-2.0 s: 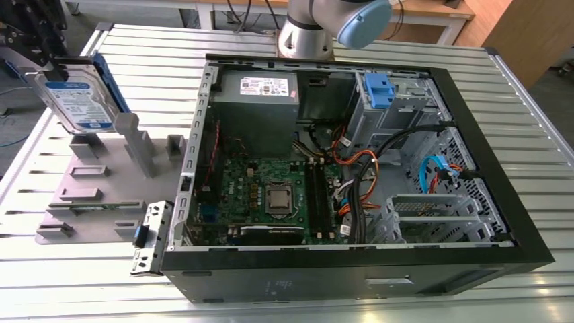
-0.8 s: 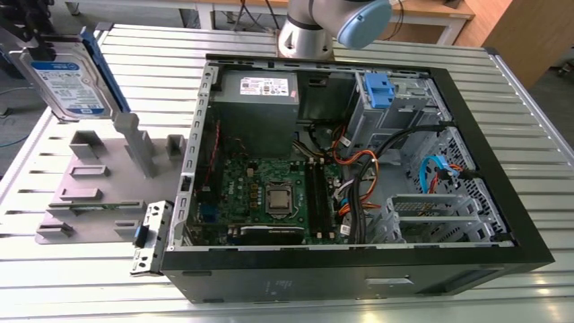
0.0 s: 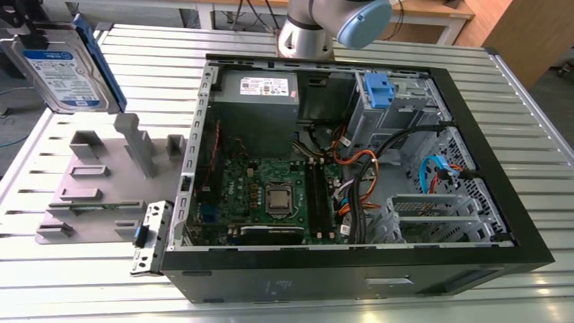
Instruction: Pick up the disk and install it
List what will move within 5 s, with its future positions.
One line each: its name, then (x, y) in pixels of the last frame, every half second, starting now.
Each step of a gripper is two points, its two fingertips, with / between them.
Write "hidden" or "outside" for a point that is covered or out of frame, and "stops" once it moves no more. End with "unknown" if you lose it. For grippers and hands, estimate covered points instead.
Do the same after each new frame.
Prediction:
hard disk in blue caddy: (63, 68) (63, 68) (62, 67) (60, 65) (58, 60) (55, 56) (53, 53) (51, 49) (49, 45) stops
gripper: (51, 38)/(43, 50) (51, 38)/(43, 50) (51, 38)/(43, 50) (49, 36)/(41, 47) (46, 30)/(38, 42) (42, 24)/(34, 36) (37, 15)/(28, 27) (34, 10)/(25, 22) stops

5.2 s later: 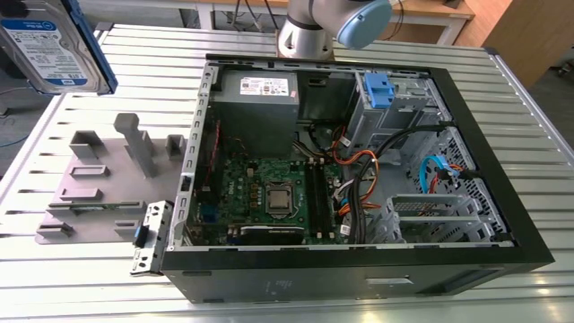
hard disk in blue caddy: (47, 41) (46, 41) (45, 40) (45, 38) (43, 35) (40, 30) (38, 26) (36, 23) stops
gripper: (32, 7)/(23, 19) (31, 6)/(22, 18) (31, 6)/(22, 18) (31, 4)/(21, 16) (29, 0)/(19, 12) outside/(15, 6) outside outside stops

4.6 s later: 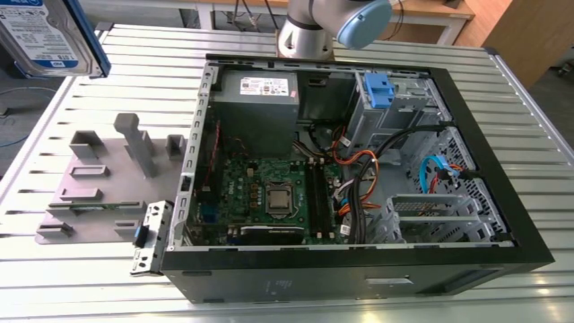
hard disk in blue caddy: (35, 20) (35, 20) (36, 20) (38, 20) (40, 20) (42, 20) (45, 20) (47, 20) (47, 19) (46, 17) (45, 14)

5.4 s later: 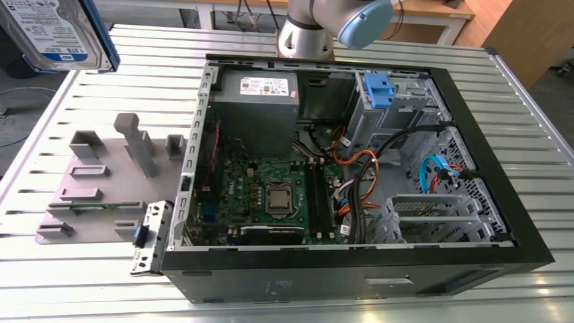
hard disk in blue caddy: (44, 13) (46, 13) (51, 13) (56, 13) (60, 13) (65, 13) (70, 13) (74, 14) (79, 14) (83, 14) (87, 14)

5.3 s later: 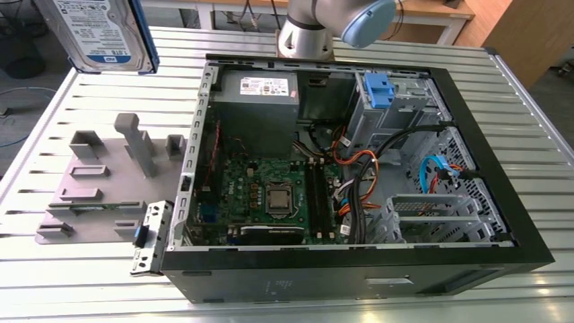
hard disk in blue caddy: (90, 14) (93, 14) (94, 14) (95, 14) (96, 14) (98, 14) (100, 14) (102, 14) stops

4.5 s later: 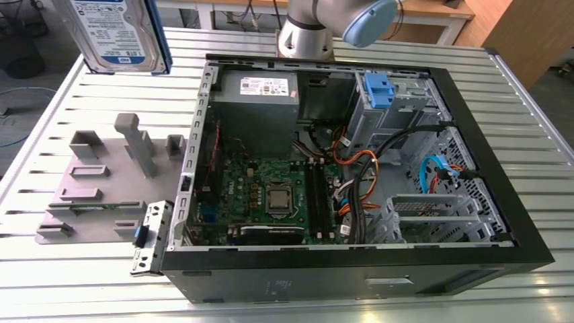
hard disk in blue caddy: (104, 15) (105, 15) (107, 15) (109, 15) (111, 15) (114, 15) stops

